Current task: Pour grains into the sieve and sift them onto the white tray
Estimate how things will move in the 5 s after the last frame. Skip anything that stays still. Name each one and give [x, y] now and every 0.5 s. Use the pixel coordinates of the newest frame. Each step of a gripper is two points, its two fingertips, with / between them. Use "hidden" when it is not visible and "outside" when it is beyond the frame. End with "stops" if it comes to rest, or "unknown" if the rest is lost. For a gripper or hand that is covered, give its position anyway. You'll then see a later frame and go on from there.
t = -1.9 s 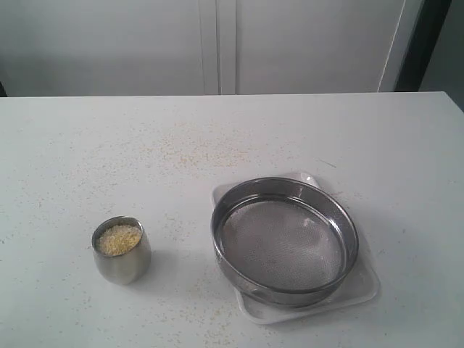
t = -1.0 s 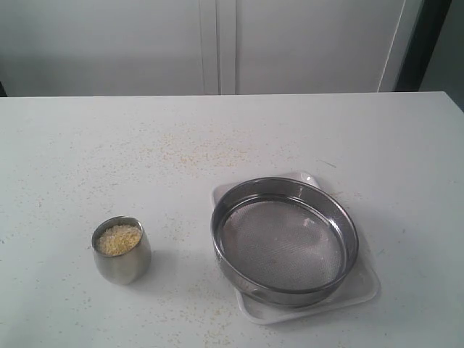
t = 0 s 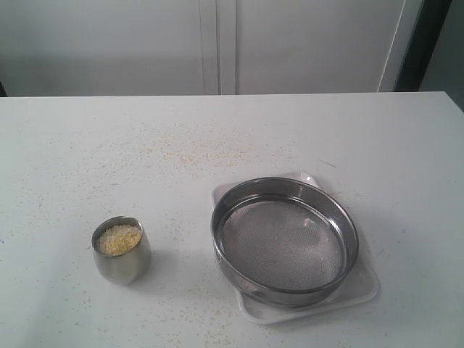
robot's left gripper: outside outside outside outside outside outside [54, 231]/[57, 232] [86, 253]/[88, 255] [75, 242]/[109, 283] [78, 234]/[115, 278] [88, 242]/[122, 284]

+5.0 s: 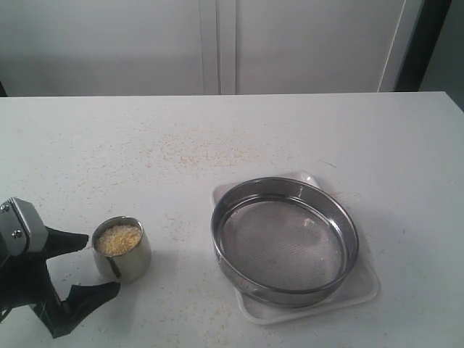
small steel cup: [122, 250] [122, 250] [121, 245] [121, 243] [121, 241] [119, 232] [117, 223] [115, 213] [110, 179] [107, 150] [117, 138]
yellow and white grains: [120, 243] [120, 243] [119, 239] [119, 237] [119, 236] [117, 226] [115, 217] [112, 208] [106, 174] [101, 145] [112, 133]
robot's left gripper: [88, 242]/[122, 284] [117, 221]/[147, 267] [121, 224]/[149, 269] [124, 228]/[151, 270] [128, 234]/[150, 269] [128, 234]/[150, 269] [127, 234]/[149, 268] [123, 207]/[148, 240] [119, 187]/[146, 219] [118, 147]/[147, 170] [124, 145]/[153, 169]

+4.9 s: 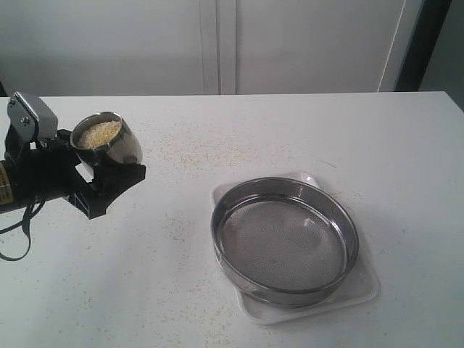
small steel cup: [107, 142] [157, 120] [188, 122] [218, 124] [233, 137] [244, 153] [248, 160] [249, 159] [251, 157] [253, 160] [254, 166]
yellow and white grains: [102, 137] [153, 115] [185, 116] [217, 118] [234, 133] [247, 151] [253, 161] [256, 162] [258, 161] [261, 165] [263, 172]
robot's left gripper: [119, 145]/[148, 168] [167, 120]/[196, 151] [191, 108]/[223, 141] [219, 122]/[250, 156] [231, 129]/[262, 165] [230, 138]/[258, 177] [240, 145]/[261, 193] [245, 143]/[255, 196] [247, 139]/[253, 193] [253, 126]/[257, 181] [257, 140]/[257, 194]

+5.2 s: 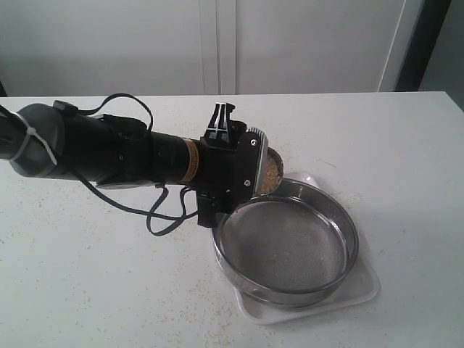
small steel cup: [255, 169] [256, 170] [256, 171] [256, 170] [258, 170] [262, 167] [261, 167] [261, 167] [265, 169] [275, 176] [273, 174]
yellow and white grains: [264, 175] [265, 179] [265, 183] [265, 188] [267, 194] [270, 199] [268, 209] [267, 220] [269, 233] [274, 243] [274, 249]
robot's left gripper: [257, 140]/[256, 194] [260, 140]/[255, 193] [261, 140]/[254, 193] [263, 140]/[252, 193] [267, 139]/[254, 191] [272, 133]/[256, 184] [275, 134]/[254, 182] [279, 135]/[255, 180] [288, 130]/[262, 174] [303, 138]/[270, 176] [305, 141]/[267, 172]

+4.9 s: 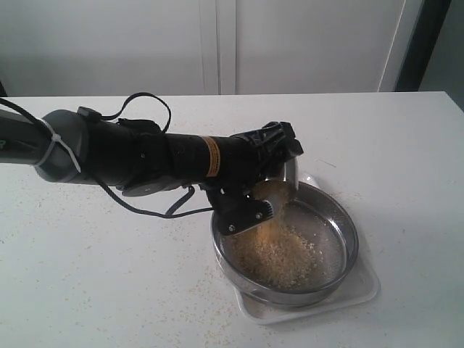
small steel cup: [273, 175] [274, 173] [279, 162] [283, 152] [283, 147] [283, 143] [278, 134] [261, 125] [248, 122] [235, 109] [213, 99]
robot's left gripper: [304, 141]/[268, 172] [309, 141]/[270, 166] [321, 117]/[279, 141] [321, 117]/[279, 140] [322, 118]/[279, 138] [321, 113]/[277, 134] [286, 88]/[274, 142] [249, 95]/[267, 147] [226, 109]/[260, 149] [209, 100]/[251, 132] [196, 105]/[241, 127]

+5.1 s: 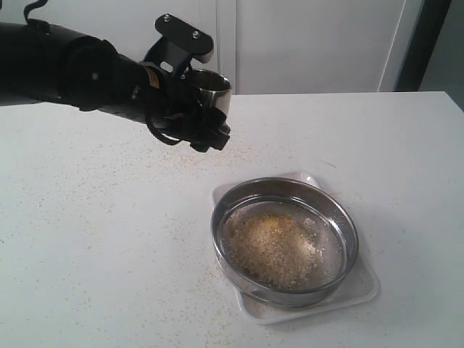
small steel cup: [207, 98] [162, 98] [114, 112] [87, 125] [89, 156] [108, 199] [127, 232] [140, 237] [141, 239] stops
robot's left gripper: [185, 105]/[230, 125] [145, 108]/[192, 121] [103, 120]/[152, 128] [73, 127]/[120, 133] [80, 163]/[124, 174] [110, 201]/[144, 228] [132, 232]/[159, 267] [149, 231]/[171, 267] [148, 232]/[170, 268] [147, 231]/[171, 268] [146, 227]/[171, 265]

